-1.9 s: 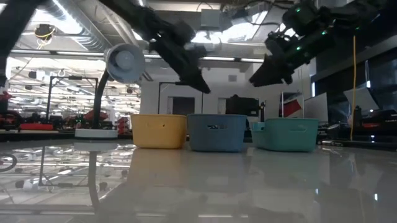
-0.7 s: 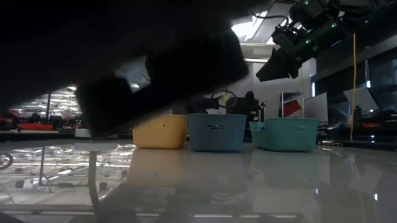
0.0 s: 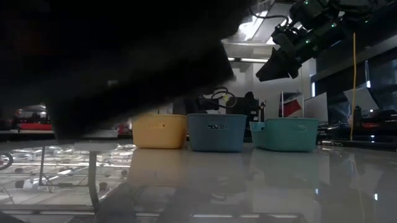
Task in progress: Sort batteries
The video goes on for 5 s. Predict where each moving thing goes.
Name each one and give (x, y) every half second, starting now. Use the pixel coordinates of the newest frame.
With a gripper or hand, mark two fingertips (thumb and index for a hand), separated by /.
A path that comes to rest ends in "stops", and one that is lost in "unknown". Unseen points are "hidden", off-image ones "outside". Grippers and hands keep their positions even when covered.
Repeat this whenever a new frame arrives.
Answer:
human hand: outside outside outside outside outside outside (261, 11)/(141, 102) (248, 6)/(110, 144) (233, 3)/(143, 93) (275, 8)/(150, 82) (304, 74)/(146, 165)
robot's left gripper: (206, 142)/(206, 143) (194, 107)/(194, 107) (174, 102)/(174, 101) (161, 123)/(160, 122) (199, 97)/(200, 98) (219, 110)/(224, 108) (220, 131)/(225, 130) (214, 135)/(219, 133) (216, 133)/(220, 132) (219, 131)/(221, 131) (218, 138)/(221, 137)

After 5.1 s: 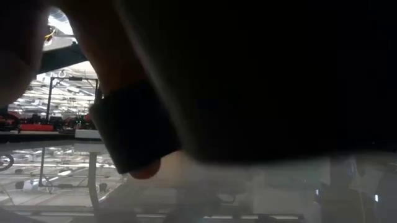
human hand: (304, 124)/(145, 176) (298, 124)/(158, 167) (285, 5)/(176, 121) (276, 6)/(158, 124) (267, 6)/(140, 126) (298, 135)/(163, 194) (259, 121)/(163, 181) (203, 71)/(157, 148) (158, 31)/(152, 121) outside outside
robot's left gripper: (218, 139)/(221, 138) (217, 141)/(220, 142) (221, 133)/(224, 133) (215, 137)/(216, 137) (214, 136)/(216, 136) (224, 135)/(226, 134) (219, 142)/(221, 142) (219, 142)/(220, 142) (217, 134)/(217, 134) (191, 115)/(191, 115) (176, 91)/(176, 90)

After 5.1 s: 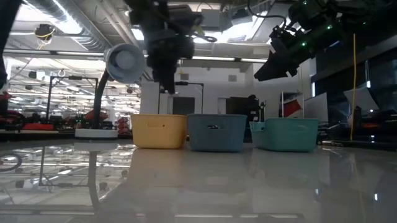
robot's left gripper: (171, 95)/(171, 94) (161, 116)/(160, 115) (123, 97)/(122, 95) (42, 87)/(38, 84) outside outside outside outside outside (37, 95)/(36, 94) (144, 76)/(143, 75)
robot's right gripper: (256, 77)/(260, 80) (255, 75)/(259, 78) (251, 79)/(255, 80) (240, 77)/(243, 79) (238, 71)/(240, 75) (238, 71)/(240, 75) (238, 71)/(240, 75) (238, 71)/(240, 75) (238, 71)/(240, 75) (241, 73)/(243, 76) (246, 73)/(248, 76)

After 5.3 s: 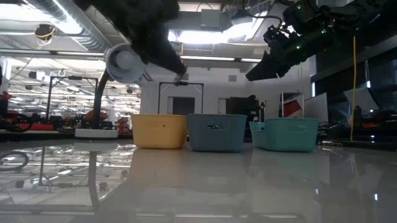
small battery: (179, 78) (172, 95) hidden hidden hidden hidden hidden hidden hidden hidden hidden
robot's left gripper: (183, 71)/(183, 71) (176, 92)/(177, 92) (163, 100)/(167, 98) (65, 84)/(55, 76) outside outside outside outside outside (84, 98)/(82, 99) (168, 94)/(168, 94)
robot's right gripper: (247, 76)/(250, 79) (247, 76)/(250, 79) (247, 76)/(250, 79) (247, 76)/(250, 79) (247, 76)/(249, 78) (251, 76)/(250, 81) (250, 69)/(248, 75) stops

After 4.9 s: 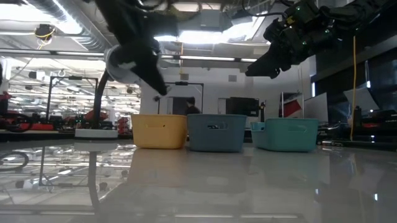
robot's left gripper: (164, 92)/(164, 93) (167, 112)/(167, 112) (166, 108)/(169, 107) (86, 92)/(89, 91) outside outside outside outside outside outside outside

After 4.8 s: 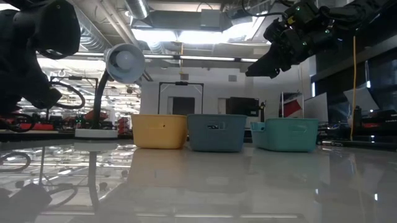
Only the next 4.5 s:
robot's left gripper: outside outside outside outside outside (61, 112)/(63, 112) (149, 97)/(150, 96) (159, 104)/(163, 98) (146, 87)/(150, 81) (42, 108)/(43, 108)

